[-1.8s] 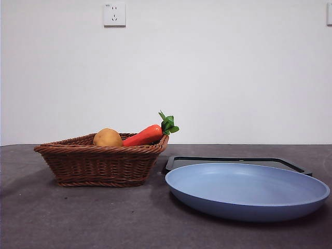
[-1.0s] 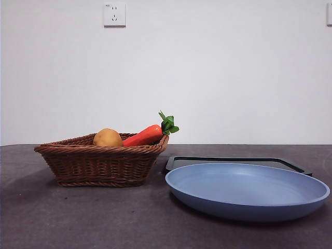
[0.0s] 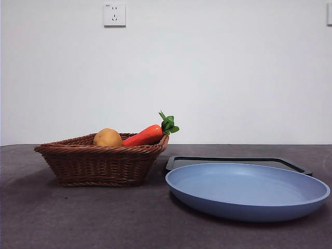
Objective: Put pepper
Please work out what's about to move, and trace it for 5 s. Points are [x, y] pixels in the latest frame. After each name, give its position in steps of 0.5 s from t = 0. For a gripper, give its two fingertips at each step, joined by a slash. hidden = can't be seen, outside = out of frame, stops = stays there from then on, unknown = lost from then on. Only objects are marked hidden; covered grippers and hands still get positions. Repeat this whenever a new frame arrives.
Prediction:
blue plate: [247, 191] [247, 191] [247, 191] [247, 191] [247, 191] [255, 164] [274, 87] [280, 61] [280, 59] stops
green pepper: hidden hidden hidden hidden hidden hidden hidden hidden hidden [134, 153] [135, 131]
left gripper: outside outside outside outside outside outside [100, 82]/[125, 72] [116, 136]/[139, 133] [119, 163]/[140, 161] [122, 163]/[134, 161] [125, 139]/[134, 138]
right gripper: outside outside outside [287, 171]/[313, 179] [287, 187]/[306, 191] [303, 151]/[314, 155] outside outside outside outside outside

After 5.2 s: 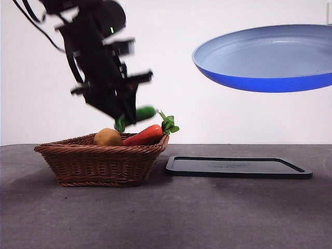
blue plate: [280, 58] [242, 101] [226, 105] [225, 102] [230, 114] [235, 145] [232, 158] stops
green pepper: [135, 118] [188, 28] [227, 94] [215, 93] [224, 107] [233, 140] [231, 153] stops
left gripper: [126, 125]/[135, 123] [178, 41]/[189, 37] [213, 105]/[227, 104] [202, 92]/[225, 91] outside outside outside outside outside outside outside
right gripper: outside [293, 99]/[299, 102] [278, 102]/[283, 104] [278, 102]/[283, 105] [280, 115]/[285, 117] [276, 145]/[280, 148] [274, 135]/[282, 141] [276, 81]/[293, 91] outside outside outside

